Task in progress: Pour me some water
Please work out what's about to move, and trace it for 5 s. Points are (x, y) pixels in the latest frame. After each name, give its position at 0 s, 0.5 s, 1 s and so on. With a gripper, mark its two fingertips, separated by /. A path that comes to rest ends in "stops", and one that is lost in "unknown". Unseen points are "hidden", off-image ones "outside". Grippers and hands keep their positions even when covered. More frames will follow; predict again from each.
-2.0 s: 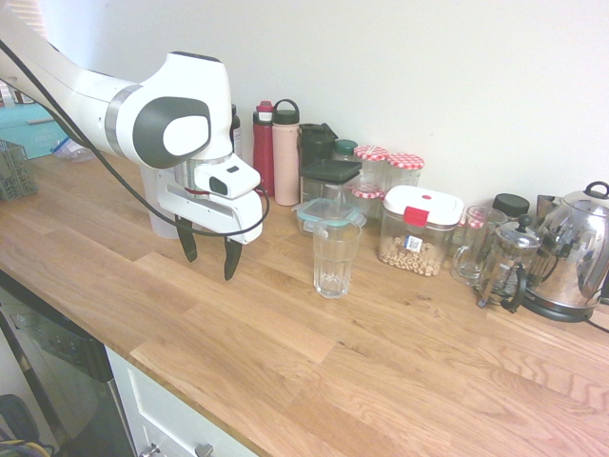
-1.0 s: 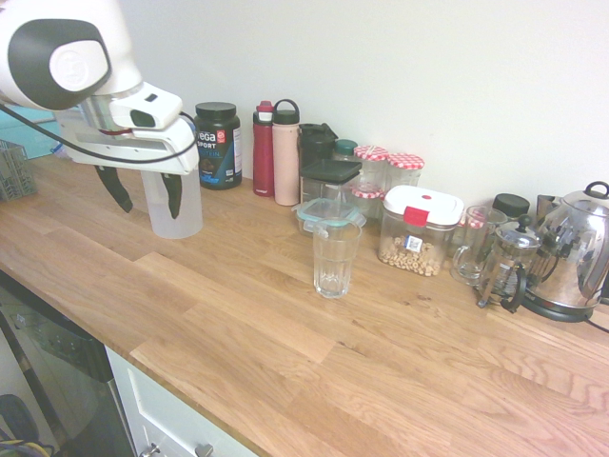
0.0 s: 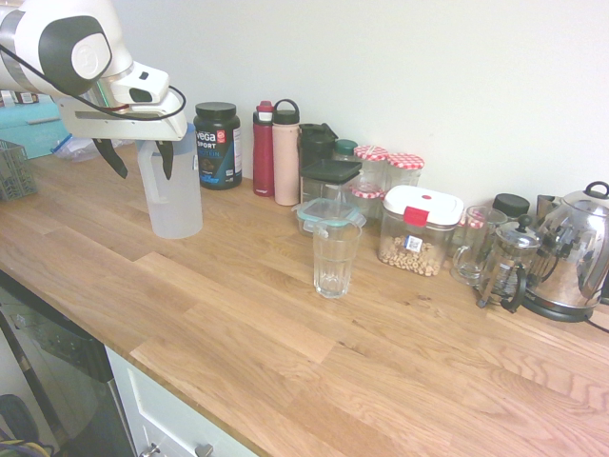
translucent pitcher with blue lid: (171, 180) (171, 180) (171, 180) (169, 177) (168, 174) (189, 206) (210, 238) (242, 260) (298, 265) (353, 269) (386, 269)
gripper: (167, 173)/(126, 171) (175, 169)/(140, 168) (169, 168)/(149, 168) (160, 168)/(156, 168) (154, 154)/(150, 154) (128, 161)/(123, 160) (157, 204)/(152, 203) (250, 267)/(244, 266) (356, 274)/(349, 273) (382, 234)/(376, 235) (397, 215)/(392, 216)

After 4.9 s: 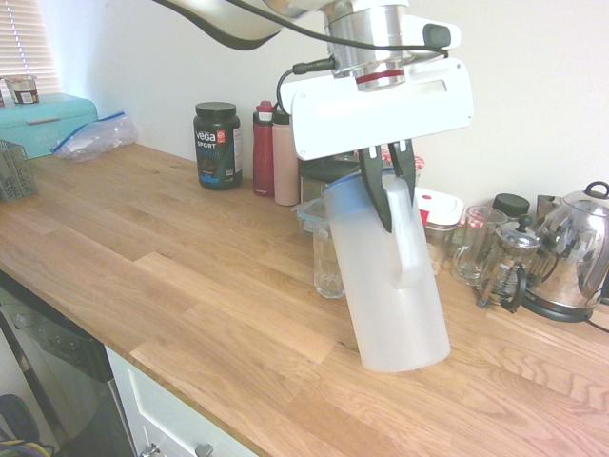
translucent pitcher with blue lid: (385, 270) (391, 258) (390, 248) (397, 247) (393, 244) (364, 234) (316, 233) (268, 233) (221, 210) (186, 181) (177, 175)
gripper: (399, 217)/(393, 218) (395, 202)/(391, 203) (389, 187)/(385, 189) (394, 182)/(390, 184) (393, 181)/(389, 183) (382, 173)/(377, 175) (377, 178)/(371, 178) (283, 210)/(277, 210) (191, 210)/(186, 210) (167, 170)/(163, 169) (156, 155)/(152, 155)

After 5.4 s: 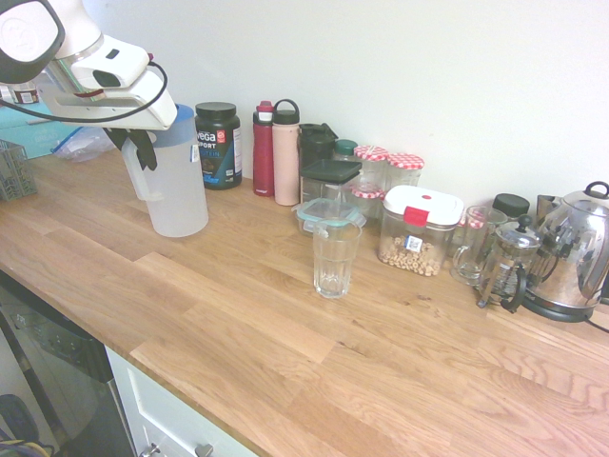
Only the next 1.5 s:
translucent pitcher with blue lid: (170, 170) (177, 179) (184, 185) (188, 187)
gripper: (151, 162)/(147, 162) (161, 177)/(158, 177) (165, 176)/(162, 176) (168, 170)/(158, 168)

